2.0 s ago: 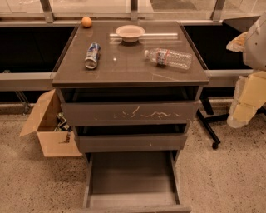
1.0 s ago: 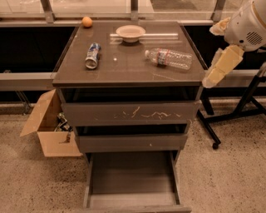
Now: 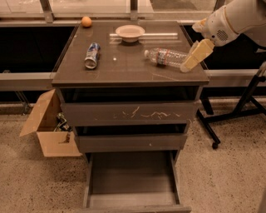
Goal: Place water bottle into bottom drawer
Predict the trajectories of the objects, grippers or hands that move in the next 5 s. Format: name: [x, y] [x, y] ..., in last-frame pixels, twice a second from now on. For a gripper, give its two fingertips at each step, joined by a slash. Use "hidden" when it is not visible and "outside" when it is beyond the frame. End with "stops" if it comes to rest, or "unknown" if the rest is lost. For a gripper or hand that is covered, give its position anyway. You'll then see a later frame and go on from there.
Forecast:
clear plastic water bottle: [169, 58] [169, 58] [169, 58] [169, 58] [169, 58] [166, 60] [165, 62] [168, 54] [173, 49] [174, 70] [174, 77]
robot gripper with yellow fingers: [183, 69]/[193, 27] [180, 69]/[190, 30] [176, 70]/[187, 33] [172, 71]/[183, 38] [168, 72]/[179, 42] [166, 72]/[172, 52] [166, 68]/[168, 57] [168, 61]/[170, 49] [175, 57]/[176, 43] [174, 79]/[175, 64] [174, 86]/[175, 71]

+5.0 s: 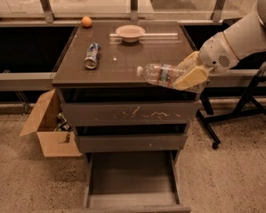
clear plastic water bottle: [174, 77] [171, 98] [167, 128] [161, 151] [157, 160] [153, 169] [148, 178] [147, 178] [146, 176] [144, 174] [141, 174]
robot gripper with yellow fingers: [174, 86]/[175, 71] [172, 105]/[172, 91] [168, 135]/[169, 121] [163, 159]/[163, 146] [158, 167]/[159, 155] [154, 176]/[154, 165] [148, 185]/[150, 174] [148, 185]/[149, 174] [146, 183]/[147, 173] [144, 180]/[145, 171] [141, 179]/[143, 170]

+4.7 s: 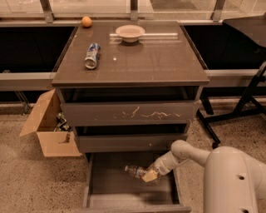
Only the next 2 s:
clear plastic water bottle: [143, 174] [140, 174] [140, 177] [142, 180] [142, 180]
robot gripper with yellow fingers: [143, 179]/[145, 170] [140, 179]/[142, 170] [138, 182]/[143, 168] [138, 185]/[146, 165] [140, 186]/[150, 163]

